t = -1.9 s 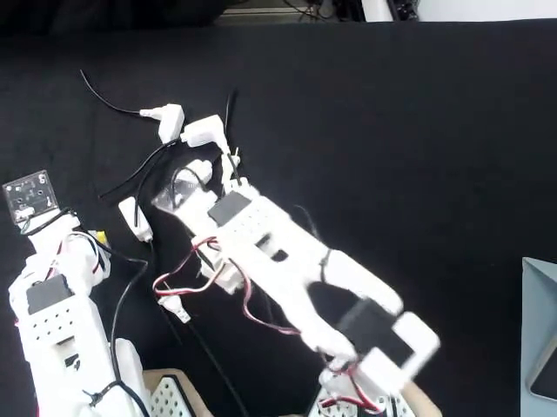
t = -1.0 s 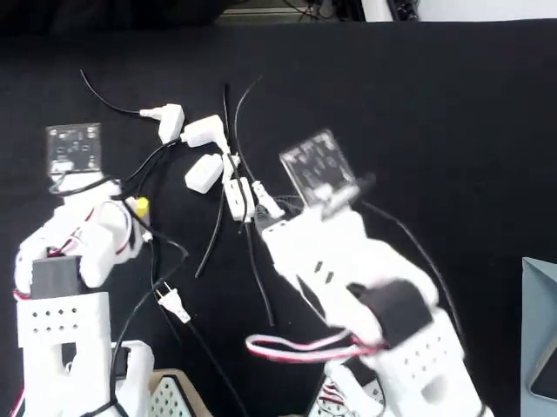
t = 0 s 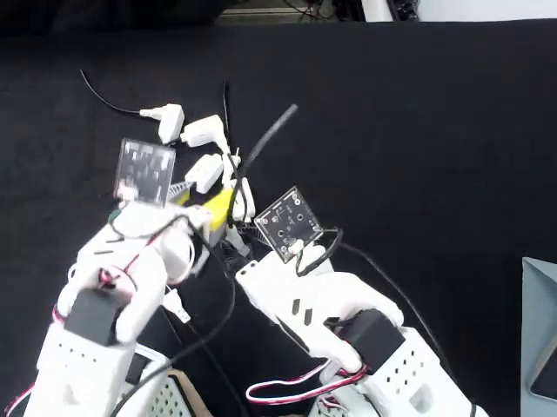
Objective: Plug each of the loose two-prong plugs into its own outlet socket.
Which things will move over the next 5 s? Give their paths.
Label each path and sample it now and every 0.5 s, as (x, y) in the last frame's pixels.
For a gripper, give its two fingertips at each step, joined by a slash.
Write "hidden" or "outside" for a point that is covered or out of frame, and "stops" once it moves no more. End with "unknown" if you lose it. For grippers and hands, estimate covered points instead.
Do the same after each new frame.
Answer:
white two-prong plug: (235, 241) (242, 241) (249, 241) (256, 241) (259, 239) stops
white outlet socket: hidden hidden hidden (136, 219) (136, 219) (139, 222) (142, 227) (144, 229) (144, 229) (147, 233) (150, 236)
white L-shaped plug: (166, 121) (166, 121) (166, 121) (166, 121) (166, 121) (166, 125) (166, 129) stops
left gripper: (191, 183)/(231, 195) (169, 199)/(205, 204) (147, 215)/(178, 213) (129, 227)/(157, 220) (127, 222)/(157, 217) (130, 222)/(158, 224) (134, 223)/(159, 234) (128, 218)/(150, 232) (110, 205)/(127, 213) (120, 224)/(138, 235) (130, 236)/(147, 248)
right gripper: (226, 244)/(240, 232) (233, 245)/(247, 233) (240, 245)/(254, 234) (246, 245)/(260, 235) (248, 244)/(263, 233) stops

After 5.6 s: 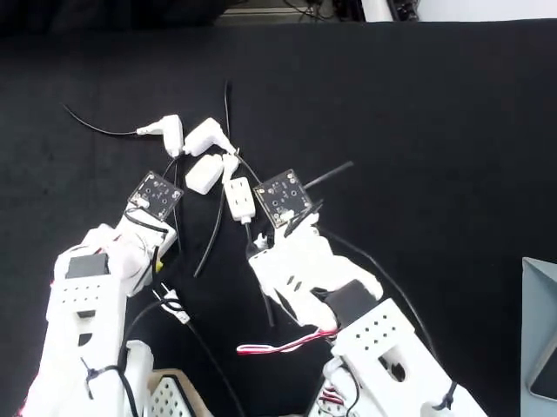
white two-prong plug: (261, 240) (261, 240) (261, 240) (261, 237) (260, 234) (229, 218) (188, 201) (192, 207) (200, 213) (195, 211) (179, 206)
left gripper: (141, 249)/(159, 263) (143, 250)/(162, 265) (138, 246)/(156, 260) (116, 240)/(135, 252) (88, 234)/(107, 243) (75, 237)/(94, 240) (72, 243)/(91, 240) (73, 241)/(92, 236) (82, 248)/(98, 240) (89, 258)/(103, 250) (93, 260)/(106, 250)
right gripper: (250, 245)/(265, 235) (250, 245)/(265, 235) (250, 245)/(265, 235) (250, 243)/(264, 232) (249, 239)/(264, 228) (219, 224)/(233, 214) (180, 207)/(194, 197) (185, 213)/(198, 203) (192, 219)/(206, 209) (188, 217)/(202, 207) (172, 213)/(186, 203)

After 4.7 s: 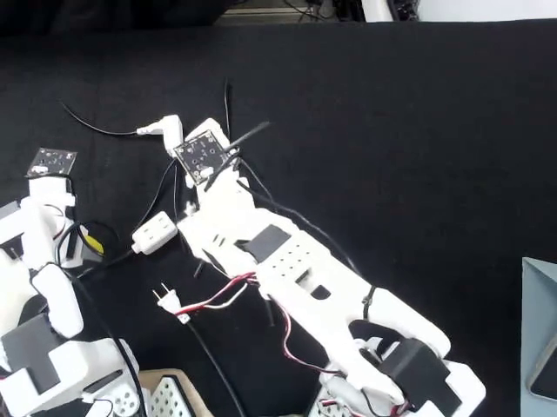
white two-prong plug: (192, 208) (171, 204) (165, 208) (161, 212) (162, 215) hidden (164, 222) (161, 217) (156, 211) (152, 207) hidden
white outlet socket: (155, 233) (155, 233) (155, 233) (155, 234) (155, 236) (156, 239) (155, 239) (151, 235) (146, 231) (139, 222) (126, 196)
left gripper: (92, 262)/(105, 253) (93, 260)/(106, 248) (94, 259)/(107, 247) (95, 259)/(108, 246) (95, 259)/(108, 246) (91, 251)/(107, 237) (95, 243)/(122, 229) (109, 235)/(136, 228) (125, 226)/(148, 228) (135, 213)/(155, 222) (121, 187)/(143, 191)
right gripper: (184, 215)/(198, 205) (164, 211)/(178, 202) (158, 215)/(172, 205) (155, 218)/(169, 209) (156, 221)/(170, 211) (157, 224)/(175, 212) (159, 227)/(184, 208) (196, 222)/(219, 206) (242, 214)/(262, 204) (279, 209)/(296, 203) (279, 211)/(296, 205)

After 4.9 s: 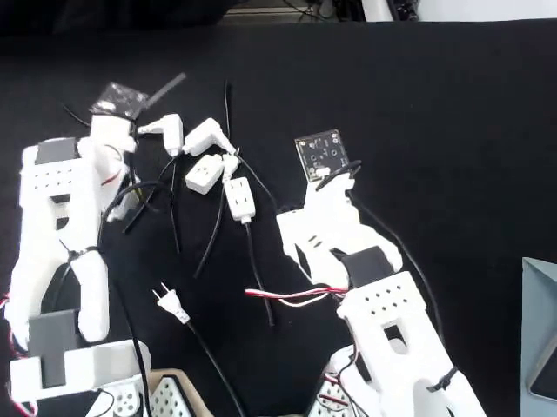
white outlet socket: (125, 200) (129, 181) (133, 163) (135, 152) stops
white outlet socket: (204, 173) (204, 173) (204, 173) (204, 173) (204, 173) (204, 174) (203, 178) (195, 182) (181, 209) (172, 249) (170, 259)
left gripper: (121, 191)/(142, 196) (121, 169)/(148, 170) (122, 146)/(155, 143) (137, 141)/(173, 140) (174, 162)/(210, 172) (197, 173)/(229, 190) (196, 174)/(221, 187) (189, 177)/(209, 189) (176, 203)/(197, 215) (168, 244)/(190, 257) (167, 254)/(189, 269)

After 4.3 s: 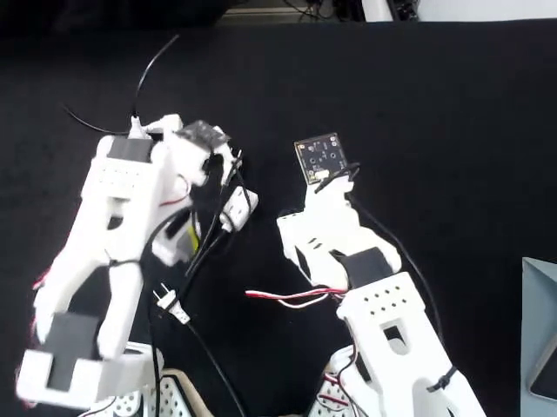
white outlet socket: (172, 245) (171, 255) (169, 265) (165, 263) (174, 246) (177, 237) (168, 235) stops
left gripper: (169, 240)/(191, 253) (167, 250)/(190, 264) (166, 261)/(188, 276) (160, 257)/(182, 272) (169, 240)/(189, 254) (168, 227)/(190, 238) (151, 220)/(178, 226) (145, 224)/(177, 224) (103, 236)/(132, 226) (63, 248)/(87, 232) (45, 255)/(67, 239)
right gripper: (279, 214)/(296, 208) (279, 214)/(296, 208) (279, 214)/(296, 208) (279, 215)/(296, 209) (279, 215)/(296, 209) (279, 215)/(296, 209) (279, 215)/(296, 209) (276, 220)/(293, 213) (222, 286)/(237, 269) (180, 331)/(195, 303) (171, 331)/(187, 306)

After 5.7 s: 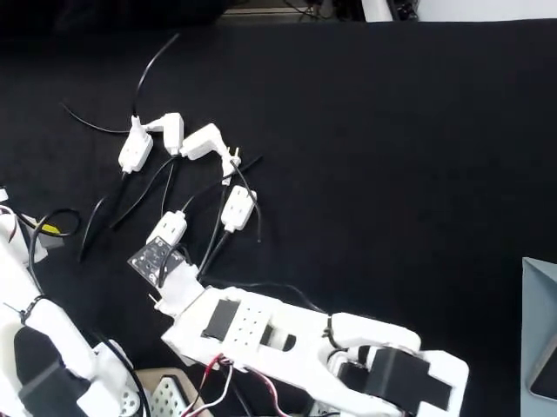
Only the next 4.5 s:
white outlet socket: (238, 208) (238, 208) (242, 206) (250, 199) (255, 192) stops
white two-prong plug: (170, 308) (171, 308) (187, 293) (240, 249) (283, 226) (281, 242) (281, 241) (281, 240) hidden (292, 149)
left gripper: (42, 257)/(64, 241) (42, 257)/(64, 241) (42, 257)/(64, 241) (42, 257)/(64, 241) (42, 257)/(64, 241) (45, 257)/(67, 240) (57, 256)/(79, 240) stops
right gripper: (172, 324)/(184, 308) (172, 322)/(183, 308) (188, 305)/(198, 292) (238, 261)/(250, 251) (282, 234)/(297, 225) (284, 244)/(302, 229) (266, 245)/(288, 233) (272, 244)/(289, 235) (269, 205)/(285, 199) (276, 162)/(292, 154)

